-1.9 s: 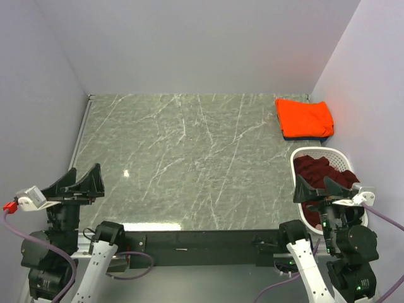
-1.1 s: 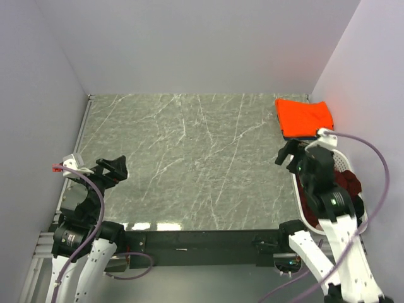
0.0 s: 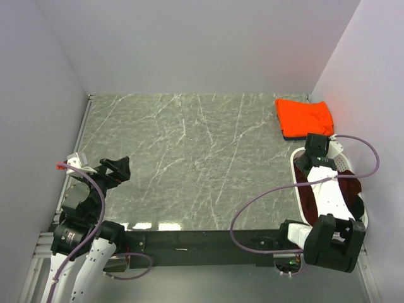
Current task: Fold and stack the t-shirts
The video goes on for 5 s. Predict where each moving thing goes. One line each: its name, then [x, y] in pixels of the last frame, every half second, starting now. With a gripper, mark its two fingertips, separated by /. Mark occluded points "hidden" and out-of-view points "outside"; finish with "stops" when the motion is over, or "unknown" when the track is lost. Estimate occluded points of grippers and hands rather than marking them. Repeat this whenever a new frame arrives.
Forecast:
dark red t-shirt: [324, 187] [324, 187] [317, 184] [283, 171] [234, 174] [191, 179] [191, 178] [191, 178] [189, 170] [191, 164] [192, 162]
robot's left gripper: [107, 163]/[127, 156] [107, 163]/[127, 156] [108, 163]/[128, 156] [109, 163]/[129, 156] [107, 165]/[128, 157] [107, 166]/[127, 157] [112, 167]/[132, 156] [109, 173]/[127, 159] [105, 175]/[121, 159] [107, 176]/[123, 161] [118, 178]/[133, 163]
robot's right gripper: [302, 164]/[307, 170] [314, 154]/[314, 154] [294, 138]/[294, 138] [245, 123]/[245, 123] [160, 132]/[160, 132] [144, 141]/[159, 140] [222, 166]/[235, 167] [230, 181]/[241, 182] [228, 157]/[238, 159] [247, 126]/[257, 132] [223, 163]/[235, 164]

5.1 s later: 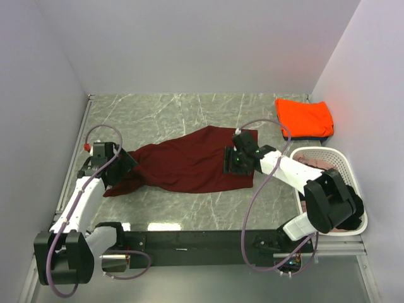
robot's left gripper: [121, 178]/[135, 164] [136, 181]/[150, 169] [144, 182]/[156, 172] [148, 171]/[149, 170] [139, 170]/[140, 170] [148, 132]/[153, 130] [126, 148]/[139, 139] [130, 171]/[137, 165] [135, 169]/[142, 163] [137, 162]/[144, 156] [138, 168]/[145, 161]
robot's right gripper: [223, 172]/[236, 173] [237, 183]/[251, 185] [241, 181]/[254, 185] [245, 180]/[250, 182] [260, 174]/[260, 174] [251, 132]/[256, 134] [234, 153]/[241, 154] [232, 167]/[238, 169] stops

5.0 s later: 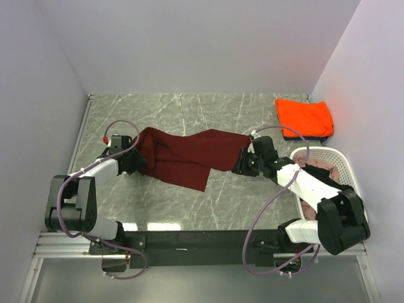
dark red t-shirt: [188, 156] [188, 156] [188, 156] [188, 156] [188, 156] [187, 158] [188, 158] [189, 159] [190, 161] [193, 172] [191, 179]
robot's left gripper: [138, 167]/[145, 161] [140, 162]/[144, 159] [142, 167]/[146, 163] [143, 168]/[146, 166] [138, 163]/[138, 163] [130, 181]/[130, 181] [124, 177]/[124, 177] [123, 172]/[123, 172] [114, 165]/[114, 165] [108, 185]/[114, 178] [123, 179]/[130, 172]
robot's right gripper: [232, 171]/[238, 172] [233, 175]/[239, 175] [234, 174]/[239, 175] [234, 174]/[239, 175] [234, 174]/[240, 175] [235, 173]/[241, 174] [235, 168]/[244, 171] [230, 165]/[234, 167] [255, 163]/[255, 163] [267, 187]/[277, 191] [250, 180]/[258, 183]

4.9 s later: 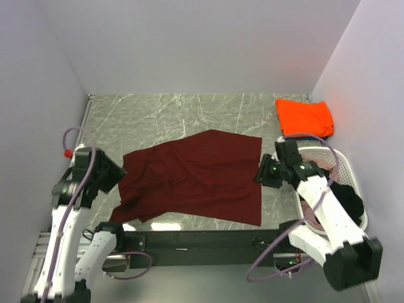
dark red t-shirt: [191, 179] [190, 177] [188, 167] [189, 151] [189, 150] [189, 150] [191, 153] stops
robot's left gripper: [117, 180]/[125, 171] [142, 172]/[145, 169] [149, 157]/[152, 155] [151, 132]/[160, 126] [137, 149]/[146, 144] [151, 184]/[155, 182] [155, 198]/[164, 193] [124, 196]/[137, 182] [121, 200]/[133, 188] [128, 191]/[129, 189] [125, 185]/[125, 185]
robot's right gripper: [253, 180]/[261, 183] [238, 176]/[244, 178] [236, 156]/[241, 159] [236, 147]/[242, 150] [229, 165]/[236, 167] [234, 179]/[241, 181] [239, 180]/[246, 181] [242, 179]/[251, 181] [243, 181]/[252, 183] [244, 181]/[252, 182] [254, 184]/[265, 189]

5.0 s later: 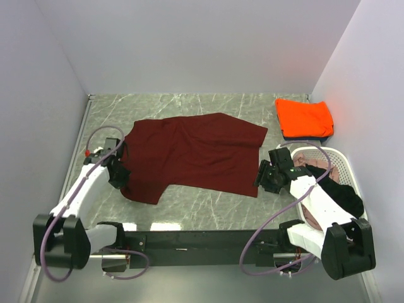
dark red t-shirt: [190, 155] [189, 155] [189, 155] [189, 155] [189, 155] [193, 143] [174, 114] [155, 148] [173, 179] [184, 181] [185, 179]
robot's left gripper: [125, 184]/[125, 184] [123, 181]/[123, 181] [126, 179]/[126, 179] [128, 178]/[128, 178] [128, 178]/[128, 178] [121, 150]/[121, 150] [71, 70]/[71, 70] outside [106, 94]/[106, 94] [139, 114]/[139, 114] [141, 110]/[141, 110]
robot's right gripper: [254, 185]/[265, 189] [252, 189]/[263, 195] [248, 189]/[258, 197] [247, 191]/[255, 199] [249, 194]/[253, 198] [247, 161]/[247, 161] [273, 93]/[273, 93] [304, 117]/[304, 117] [265, 130]/[265, 130] [258, 129]/[258, 129] [258, 123]/[258, 123]

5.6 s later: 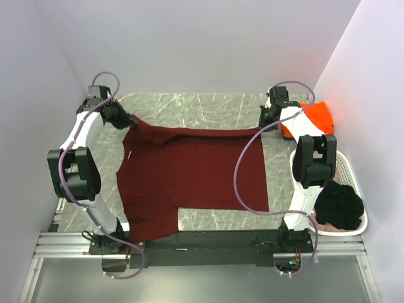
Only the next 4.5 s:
robot's left gripper: [136, 123]/[136, 123] [138, 143]/[138, 143] [138, 156]/[138, 156] [139, 163]/[139, 163] [140, 161]/[140, 161] [145, 163]/[145, 163] [129, 162]/[138, 150] [126, 144]/[129, 141] [127, 141]/[128, 140] [120, 142]/[124, 138]
robot's right gripper: [260, 131]/[260, 131] [260, 140]/[260, 140] [260, 149]/[260, 149] [255, 149]/[263, 151] [235, 143]/[244, 145] [217, 150]/[226, 151] [223, 151]/[232, 152] [247, 135]/[251, 138] [251, 139]/[254, 141] [256, 137]/[260, 140]

